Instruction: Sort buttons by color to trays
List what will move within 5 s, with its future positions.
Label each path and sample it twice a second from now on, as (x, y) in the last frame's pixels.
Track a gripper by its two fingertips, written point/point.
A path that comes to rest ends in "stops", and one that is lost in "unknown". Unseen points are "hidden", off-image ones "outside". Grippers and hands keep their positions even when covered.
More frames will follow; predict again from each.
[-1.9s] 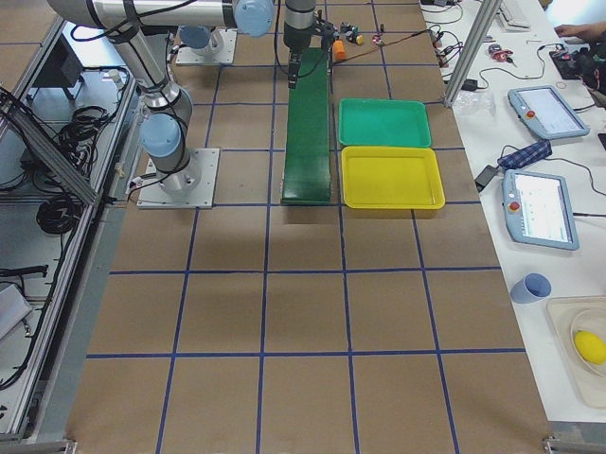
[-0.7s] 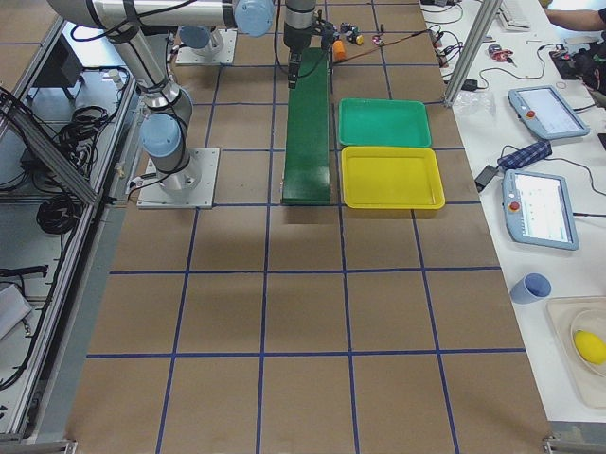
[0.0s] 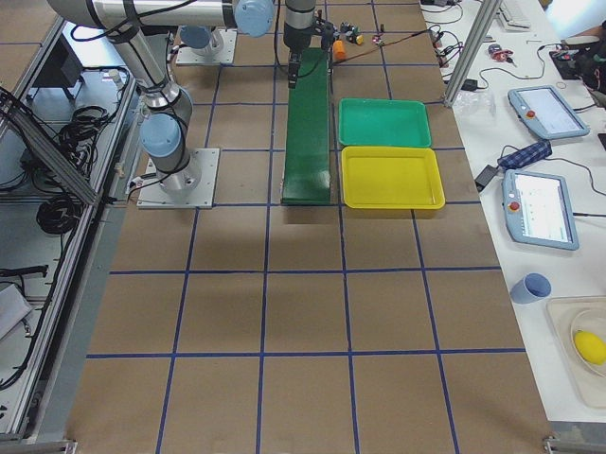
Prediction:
plain orange cylinder: (339, 50) (339, 50) (339, 50) (339, 50) (339, 50) (339, 50) (339, 49) (339, 46) (337, 38) (331, 35) (321, 40)
robot's left gripper: outside outside outside/(338, 3) (355, 19)/(346, 27) (353, 33)/(355, 43) (343, 43)/(348, 54) (341, 47)/(345, 57) (341, 45)/(344, 55) (343, 31)/(346, 40) (329, 32)/(329, 42) (321, 38)/(321, 48)

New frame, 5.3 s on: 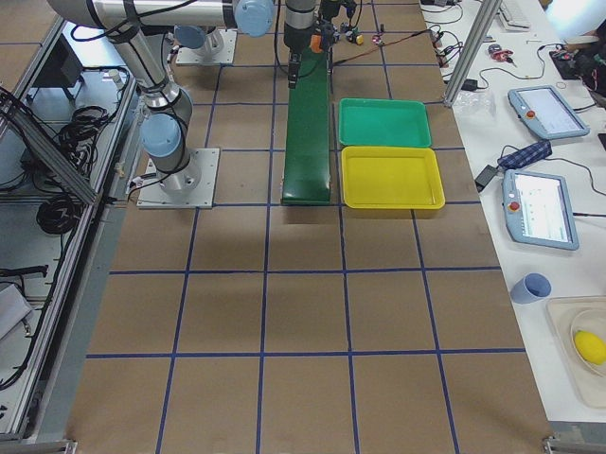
plain orange cylinder: (316, 43) (315, 48) (313, 53) (313, 56) (314, 58) (313, 62) (313, 65) (313, 69) (313, 72) (313, 75) (313, 79)
robot's left gripper: (322, 39)/(321, 49) (319, 44)/(319, 53) (317, 50)/(317, 59) (319, 45)/(319, 56) (325, 19)/(324, 27) (312, 15)/(308, 20) (305, 21)/(301, 27) (303, 27)/(300, 34) (303, 30)/(301, 35) (302, 33)/(301, 37) (306, 27)/(304, 32)

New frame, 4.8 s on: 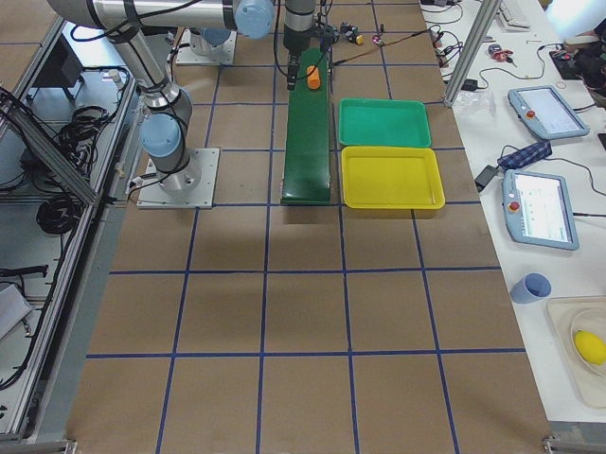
plain orange cylinder: (313, 78) (313, 81) (312, 84) (312, 87) (312, 90) (312, 94) (312, 97) (312, 101) (312, 104) (312, 107) (312, 111)
orange cylinder with white print: hidden hidden hidden hidden (309, 49) (311, 55) (311, 59) (310, 61) (310, 64) (310, 68) (310, 70)
robot's left gripper: (303, 30)/(302, 34) (317, 28)/(313, 33) (323, 35)/(313, 39) (315, 47)/(304, 48) (313, 53)/(303, 54) (319, 53)/(302, 56) (337, 35)/(317, 41) (355, 17)/(337, 23) (364, 14)/(350, 21) (366, 13)/(354, 20) (358, 20)/(347, 27)

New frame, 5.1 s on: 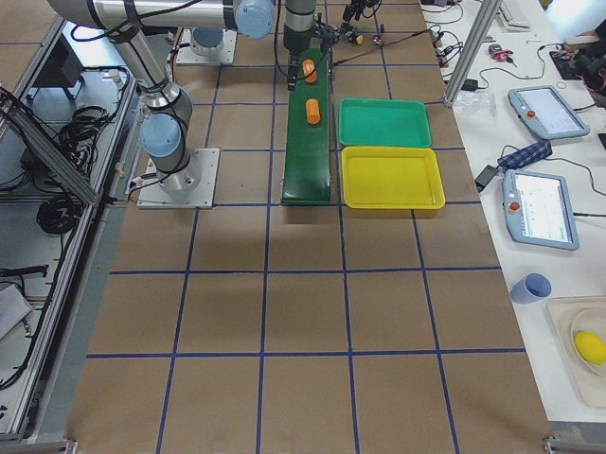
plain orange cylinder: (312, 112) (312, 115) (312, 118) (312, 122) (312, 126) (312, 130) (312, 134) (312, 137) (312, 141) (312, 145) (312, 149)
orange cylinder with white print: (310, 71) (309, 74) (309, 77) (309, 80) (309, 84) (309, 87) (309, 90) (309, 93) (309, 96) (309, 100) (309, 103)
green push button: (346, 28) (347, 26) (348, 25) hidden hidden hidden hidden (310, 64) (310, 67) (310, 70) (310, 74)
robot's left gripper: (355, 22)/(345, 29) (350, 22)/(343, 29) (349, 23)/(347, 26) (346, 13)/(341, 15) (328, 35)/(321, 37) (319, 50)/(311, 50) (317, 53)/(305, 54) (343, 26)/(323, 31) (363, 17)/(346, 23) (357, 29)/(347, 37) (354, 36)/(347, 43)

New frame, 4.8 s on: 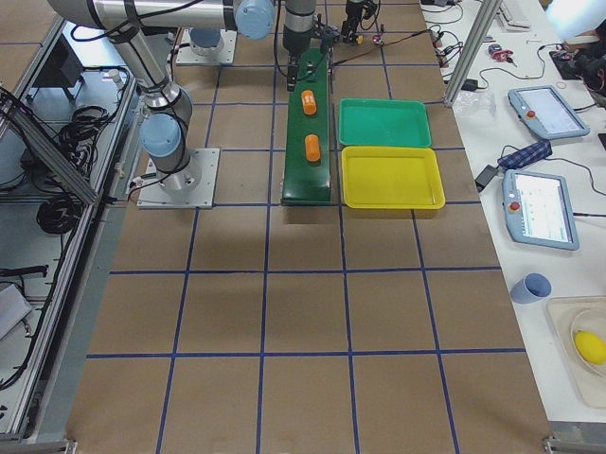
plain orange cylinder: (312, 148) (312, 152) (312, 156) (312, 160) (312, 165) (312, 169) (312, 174) (312, 178) (312, 183) (312, 192) (312, 207)
orange cylinder with white print: (309, 102) (308, 106) (308, 109) (308, 113) (308, 117) (308, 121) (308, 125) (308, 129) (308, 133) (308, 137) (308, 141)
green push button: (310, 73) (310, 76) (310, 79) (310, 82) (310, 86) (310, 89) (310, 92) (310, 96) (310, 99) (310, 103) (310, 107)
yellow push button: (354, 38) (352, 33) (349, 28) hidden hidden hidden hidden (318, 67) (318, 69) (317, 71) hidden
robot's left gripper: (353, 35)/(345, 43) (352, 38)/(349, 43) (345, 29)/(345, 34) (332, 33)/(334, 37) (313, 46)/(314, 51) (310, 56)/(311, 62) (316, 49)/(317, 59) (330, 11)/(335, 19) (338, 13)/(343, 20) (341, 23)/(348, 31) (335, 26)/(344, 33)
robot's right gripper: (294, 73)/(291, 91) (293, 73)/(291, 91) (293, 73)/(291, 91) (293, 73)/(290, 91) (293, 73)/(291, 91) (293, 73)/(291, 91) (294, 73)/(291, 91) (304, 74)/(299, 92) (310, 79)/(295, 94) (318, 91)/(297, 102) (323, 94)/(302, 102)

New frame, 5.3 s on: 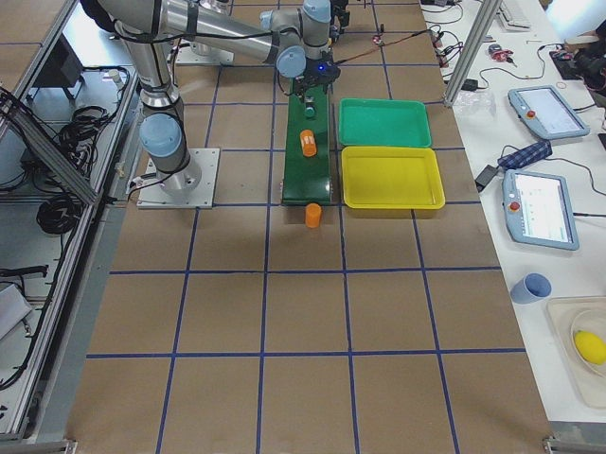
plain orange cylinder: (312, 215) (313, 231) (314, 247) (314, 256) stops
orange cylinder with white print: (308, 143) (308, 147) (308, 151) (308, 156) (307, 160) (307, 165) (307, 170) (307, 174) (307, 179) (307, 183) (307, 187)
green push button: (310, 109) (312, 111) (314, 113) (321, 117) (333, 121) (345, 125) (352, 129) (354, 133) stops
yellow push button: hidden hidden hidden hidden hidden hidden (315, 100) (315, 103) (315, 106) (315, 110) (315, 113)
robot's left gripper: (332, 28)/(341, 35) (330, 28)/(339, 36) (327, 31)/(335, 38) (329, 34)/(333, 38) (330, 25)/(333, 29) (327, 17)/(330, 21) (324, 39)/(326, 44) (324, 56)/(323, 61) (319, 63)/(318, 68) (314, 65)/(313, 70) (313, 64)/(312, 69)
robot's right gripper: (324, 95)/(302, 103) (326, 106)/(304, 112) (325, 111)/(306, 116) (321, 115)/(314, 117) (337, 108)/(331, 112) (352, 121)/(348, 127) (356, 130)/(355, 136) (358, 119)/(356, 134) (346, 103)/(343, 119) (320, 98)/(317, 114) (313, 99)/(311, 115)

